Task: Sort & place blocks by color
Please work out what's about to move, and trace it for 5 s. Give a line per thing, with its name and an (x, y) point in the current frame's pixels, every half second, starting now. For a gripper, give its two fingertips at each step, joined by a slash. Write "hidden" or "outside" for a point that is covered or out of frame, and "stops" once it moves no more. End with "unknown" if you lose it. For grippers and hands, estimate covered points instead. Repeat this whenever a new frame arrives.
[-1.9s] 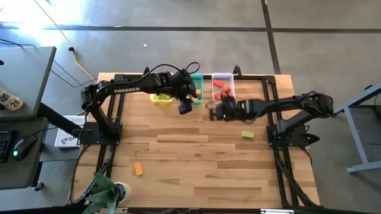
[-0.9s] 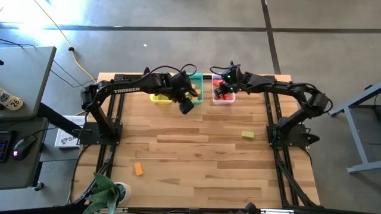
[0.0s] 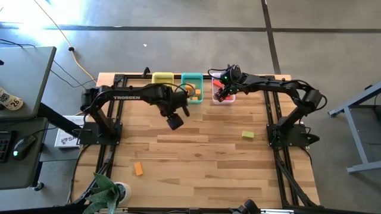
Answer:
robot's left gripper: (170, 114)/(174, 120) (156, 123)/(162, 128) (151, 143)/(158, 146) (145, 153)/(152, 155) (137, 160)/(145, 160) (134, 165)/(141, 164) (134, 167)/(141, 166) (134, 170)/(141, 169) (139, 169)/(141, 169) (162, 156)/(165, 156) (179, 122)/(182, 123)
robot's right gripper: (219, 92)/(225, 88) (216, 89)/(222, 84) (215, 89)/(220, 84) (217, 92)/(222, 87) (212, 102)/(217, 97) (211, 105)/(215, 100) (211, 105)/(215, 100) (211, 105)/(215, 100) (211, 105)/(215, 100) (212, 102)/(216, 96) (212, 86)/(217, 80)

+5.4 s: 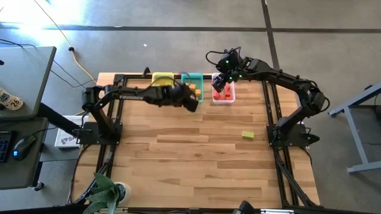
robot's left gripper: (188, 101)/(190, 102) (187, 90)/(189, 91) (186, 83)/(188, 85) (187, 83)/(191, 86) stops
robot's right gripper: (213, 82)/(219, 77) (217, 94)/(224, 90) (214, 107)/(221, 103) (220, 120)/(228, 116) (233, 126)/(240, 120) (244, 133)/(249, 126) (246, 137)/(249, 129) (246, 139)/(249, 131) (246, 139)/(249, 134) (245, 138)/(247, 135) (236, 138)/(239, 136)

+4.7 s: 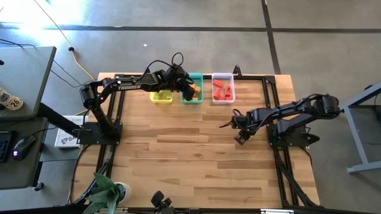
green block: hidden hidden (211, 128) (209, 123) (204, 114) (202, 107) (202, 103) (202, 103) (204, 99) stops
robot's left gripper: (188, 85)/(192, 88) (190, 87)/(193, 90) (194, 93)/(196, 97) (200, 99)/(200, 103) (203, 100)/(203, 103) (203, 99)/(203, 102) (205, 97)/(205, 100) stops
robot's right gripper: (245, 138)/(247, 135) (232, 137)/(234, 135) (216, 134)/(218, 132) (205, 127)/(206, 125) (200, 113)/(200, 112) (201, 108)/(201, 106) (201, 104)/(202, 103) (201, 104)/(202, 103) (203, 101)/(203, 100) stops

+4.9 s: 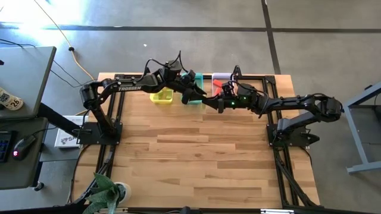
green block: (203, 100) (203, 100) (202, 97) hidden (169, 77) (168, 78) (167, 80) hidden hidden (162, 82) (162, 82)
robot's left gripper: (207, 95)/(206, 99) (207, 97)/(207, 99) (204, 94)/(204, 96) (186, 82)/(188, 83) (166, 77)/(168, 79) (165, 76)/(171, 79) (172, 80)/(177, 83) (180, 77)/(184, 82) (184, 98)/(185, 105) (176, 108)/(176, 116) (158, 114)/(158, 122)
robot's right gripper: (202, 101)/(203, 100) (202, 101)/(203, 100) (203, 100)/(205, 97) (204, 100)/(206, 97) (205, 99)/(207, 97) (205, 99)/(207, 97) (204, 98)/(206, 96) (203, 101)/(202, 96) (205, 108)/(202, 101) (206, 106)/(202, 100) (215, 97)/(212, 91)

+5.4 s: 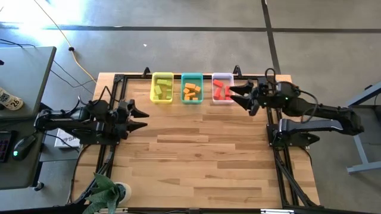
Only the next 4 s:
robot's right gripper: (230, 95)/(229, 88) (238, 103)/(237, 96) (244, 111)/(242, 104) (241, 116)/(240, 109) (239, 119)/(238, 114) stops

